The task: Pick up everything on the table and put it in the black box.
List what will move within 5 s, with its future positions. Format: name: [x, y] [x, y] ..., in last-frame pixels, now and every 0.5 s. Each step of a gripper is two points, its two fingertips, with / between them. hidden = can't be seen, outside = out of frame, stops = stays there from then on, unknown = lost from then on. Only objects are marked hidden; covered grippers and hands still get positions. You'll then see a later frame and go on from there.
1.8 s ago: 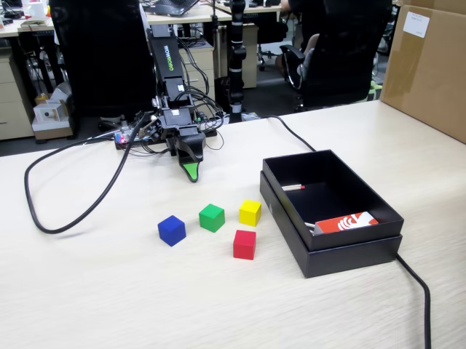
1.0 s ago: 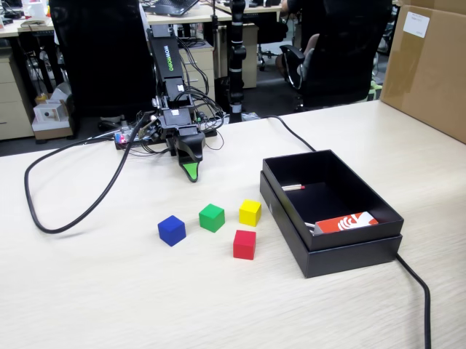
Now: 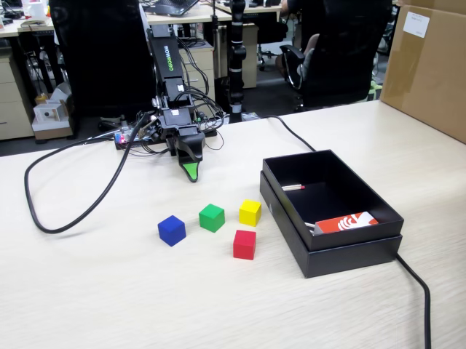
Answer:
black robot gripper: [194, 181]/[198, 162] [194, 181]/[198, 162] [194, 181]/[198, 162] [194, 181]/[198, 162] [194, 181]/[198, 162] [194, 181]/[198, 162] [194, 181]/[198, 162] [189, 174]/[194, 168] [183, 188]/[187, 192] [177, 208]/[179, 220] [171, 224]/[171, 242]

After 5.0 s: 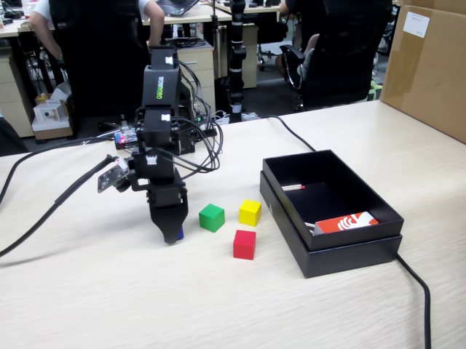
blue cube: [171, 229] [246, 191] [307, 176] [310, 193] stops
green cube: [212, 218] [212, 218] [212, 218] [212, 218] [212, 218] [212, 218] [254, 146] [279, 173] [294, 194] [293, 202] [293, 202]
black robot gripper: [171, 224]/[171, 242] [242, 188]/[254, 196] [300, 174]/[317, 177] [293, 166]/[314, 169] [203, 179]/[224, 189] [208, 212]/[226, 230] [250, 143]/[269, 153] [275, 165]/[294, 175] [283, 166]/[305, 170] [258, 163]/[287, 164] [241, 195]/[270, 208]

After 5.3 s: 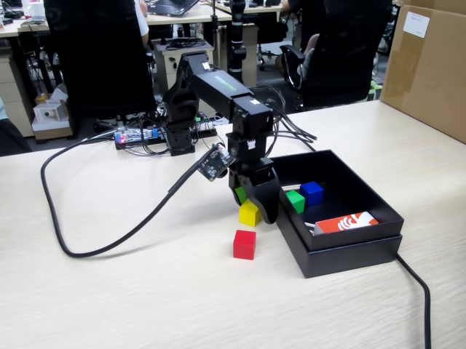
blue cube: [312, 193] [312, 193] [312, 193] [314, 193] [315, 192] [315, 192] [315, 192] [315, 192] [317, 192] [320, 190] [322, 190]
yellow cube: [250, 213] [254, 198] [298, 161] [301, 183] [301, 186] [301, 186] [301, 186] [301, 186] [301, 188] [301, 191] [301, 193]
red cube: [245, 244] [245, 244] [245, 244] [245, 244] [245, 244] [245, 244] [241, 241] [257, 190] [273, 160] [282, 177] [287, 188]
black robot gripper: [244, 204]/[270, 222] [250, 194]/[265, 206] [292, 156]/[310, 167] [281, 163]/[306, 164] [259, 180]/[284, 183] [236, 220]/[255, 233] [234, 232]/[250, 251] [253, 185]/[271, 200] [270, 150]/[292, 157] [276, 151]/[307, 149] [252, 147]/[278, 137]

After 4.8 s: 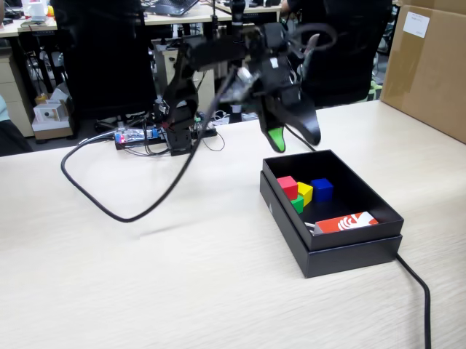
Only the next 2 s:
black robot gripper: [280, 152]/[315, 144] [209, 140]/[222, 126] [191, 170]/[198, 158] [190, 181]/[195, 164] [190, 182]/[194, 163]

